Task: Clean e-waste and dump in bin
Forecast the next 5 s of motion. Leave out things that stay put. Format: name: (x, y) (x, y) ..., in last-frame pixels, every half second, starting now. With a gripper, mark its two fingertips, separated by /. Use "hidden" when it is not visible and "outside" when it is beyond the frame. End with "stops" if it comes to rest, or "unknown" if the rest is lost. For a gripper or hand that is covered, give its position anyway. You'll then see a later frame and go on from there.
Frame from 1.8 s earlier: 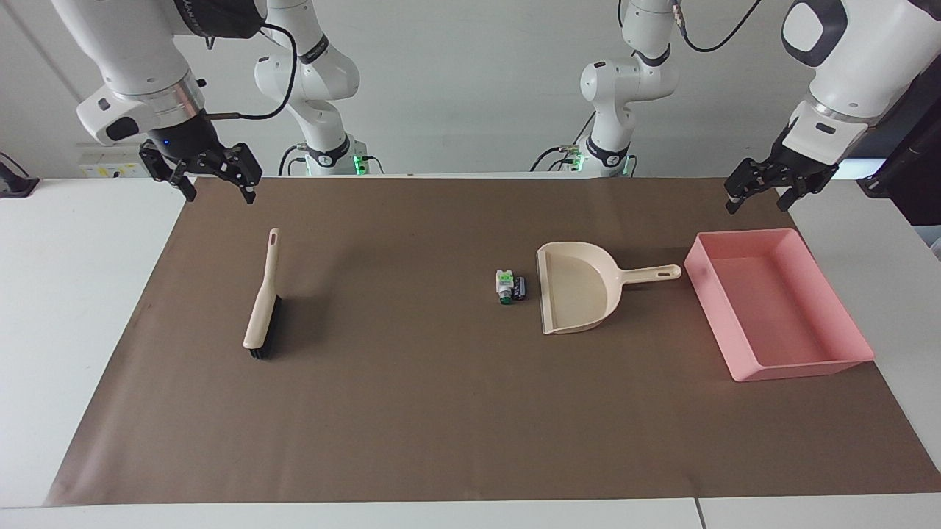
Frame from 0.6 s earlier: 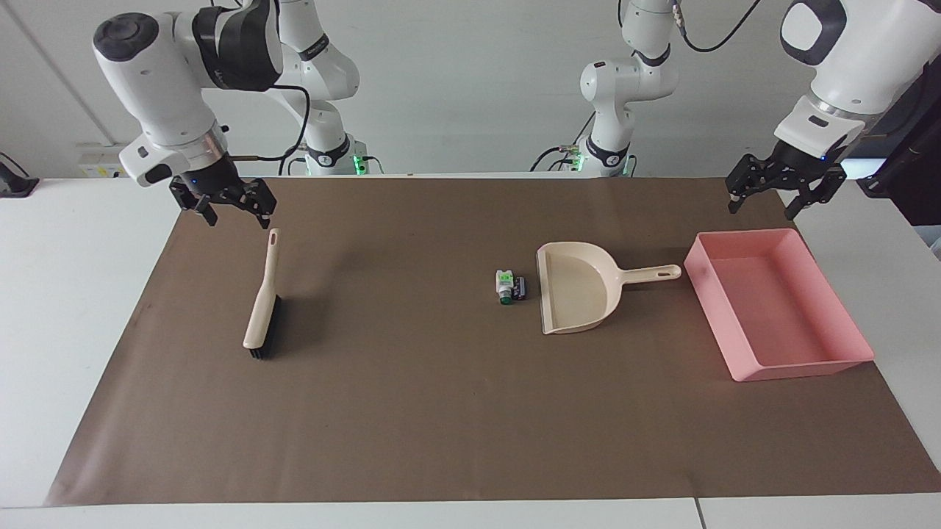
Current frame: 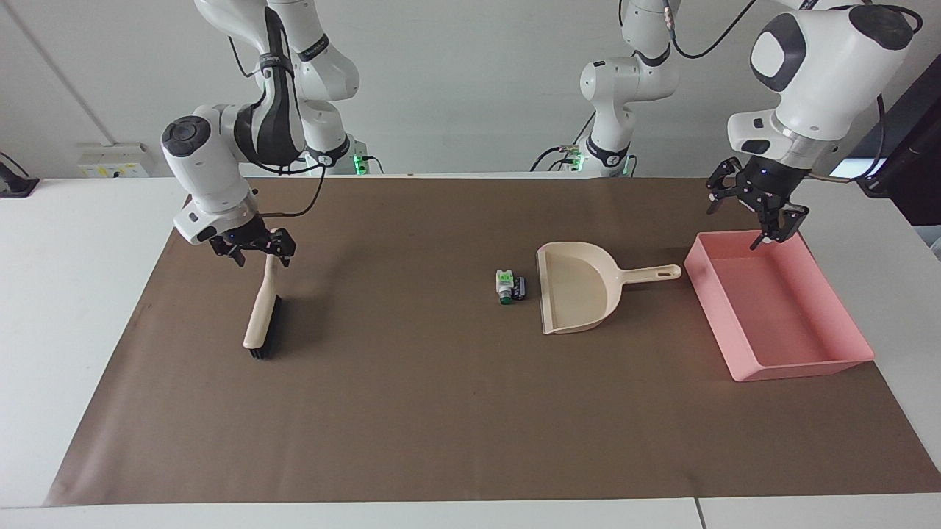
beige hand brush: (263, 303) (263, 303) (263, 303) (263, 303) (266, 303) (275, 303) (328, 298) (398, 289) (455, 283) (498, 275) (535, 270)
green and white push-button switch: (504, 287) (504, 287) (504, 287) (504, 287) (504, 287) (504, 287) (504, 287) (504, 287) (504, 287) (518, 283) (549, 279)
small black electronic component: (519, 288) (519, 288) (519, 288) (519, 288) (519, 288) (519, 288) (519, 288) (519, 288) (519, 288) (532, 288) (574, 288)
robot's left gripper: (715, 213)/(755, 245) (693, 208)/(715, 244) (687, 218)/(704, 252) (645, 250)/(659, 283) (632, 264)/(645, 294) (625, 264)/(637, 292) (628, 275)/(633, 286) (641, 269)/(646, 280) (636, 267)/(639, 279) (631, 266)/(634, 277) (626, 266)/(629, 277)
robot's right gripper: (244, 264)/(286, 265) (247, 270)/(287, 269) (252, 271)/(288, 270) (258, 272)/(285, 271) (268, 271)/(283, 271) (273, 268)/(284, 267) (316, 263)/(328, 261) (379, 253)/(390, 252) (448, 254)/(458, 254) (479, 243)/(488, 241) (524, 239)/(533, 236)

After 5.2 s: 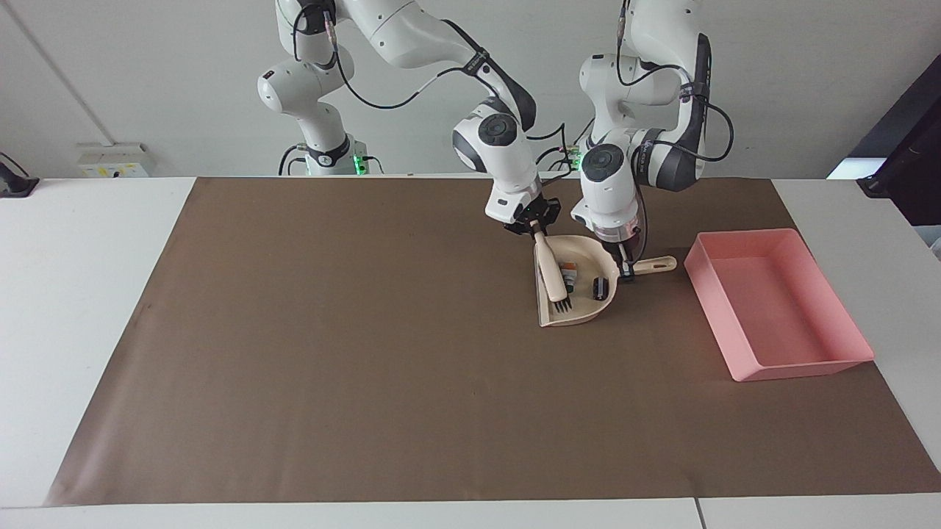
beige hand brush: (551, 269) (541, 253) (449, 242) (327, 270) (258, 297) (241, 302) stops
beige dustpan: (585, 279) (586, 280) (595, 275) (651, 263) (740, 259) (810, 261) (822, 271) (824, 277) (821, 271) (804, 247) (682, 263)
green and white push-button switch: (568, 278) (569, 279) (577, 271) (633, 259) (724, 255) (788, 256) (790, 268) (787, 275) hidden hidden hidden
small black electronic component: (600, 288) (586, 289) (594, 285) (668, 276) (761, 270) (824, 270) (815, 278) (779, 287) (729, 295) stops
robot's left gripper: (626, 268)/(628, 279) (626, 274)/(629, 284) (632, 271)/(635, 282) (698, 253)/(704, 265) (796, 242)/(804, 254) (873, 245)/(882, 257) (896, 244)/(905, 256) (877, 252)/(885, 265) (886, 235)/(896, 248) (865, 211)/(875, 224) (723, 246)/(728, 259)
robot's right gripper: (535, 238)/(544, 235) (532, 228)/(542, 224) (447, 195)/(459, 193) (310, 229)/(322, 229) (254, 261)/(266, 260) (245, 267)/(256, 266) (243, 267)/(255, 266) (243, 266)/(254, 266) (225, 267)/(263, 264) (243, 260)/(288, 260) (272, 231)/(322, 235)

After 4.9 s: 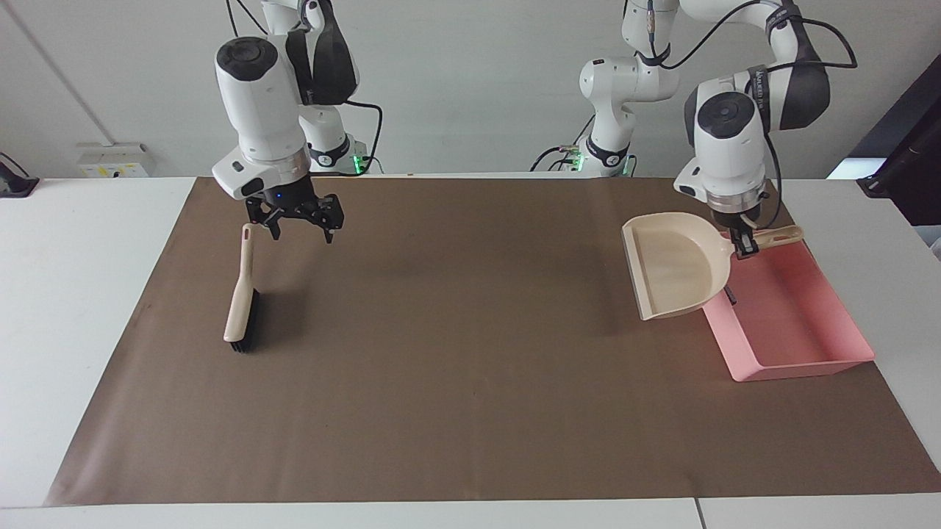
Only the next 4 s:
beige dustpan: (688, 262) (631, 278) (606, 287) stops
robot's left gripper: (738, 243)/(743, 256) (658, 266)/(661, 278) (650, 279)/(652, 291) (644, 284)/(646, 296) (644, 280)/(647, 300) (661, 253)/(681, 283) (669, 246)/(711, 259) (696, 235)/(742, 235) (727, 191)/(777, 192)
robot's right gripper: (278, 237)/(327, 240) (203, 178)/(256, 188) (179, 183)/(229, 194) (184, 187)/(237, 193) (189, 199)/(242, 205) stops

